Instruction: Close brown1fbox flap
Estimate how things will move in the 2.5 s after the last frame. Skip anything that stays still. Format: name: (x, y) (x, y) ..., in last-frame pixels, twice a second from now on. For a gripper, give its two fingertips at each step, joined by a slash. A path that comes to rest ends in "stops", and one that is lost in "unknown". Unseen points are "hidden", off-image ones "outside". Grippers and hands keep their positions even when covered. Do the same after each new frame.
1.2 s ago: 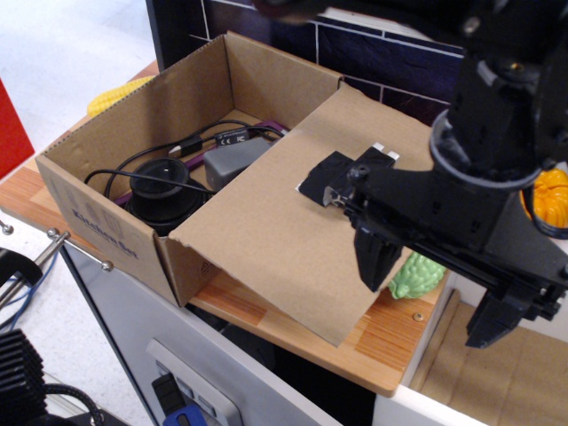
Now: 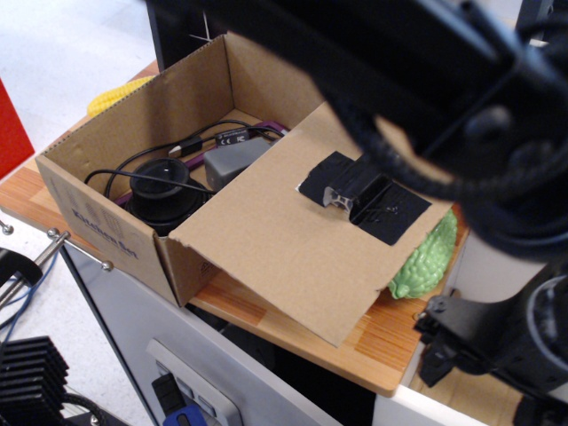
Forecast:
brown cardboard box flap: (317, 211) (310, 199) (303, 187) (294, 169) (258, 131) (212, 91)
brown cardboard box: (192, 167) (189, 163) (185, 160) stops
black robot gripper: (428, 384)/(522, 424) (389, 353)/(471, 407) (350, 322)/(420, 389) (317, 279)/(377, 359) (216, 165)/(254, 261) (115, 100)/(128, 188)

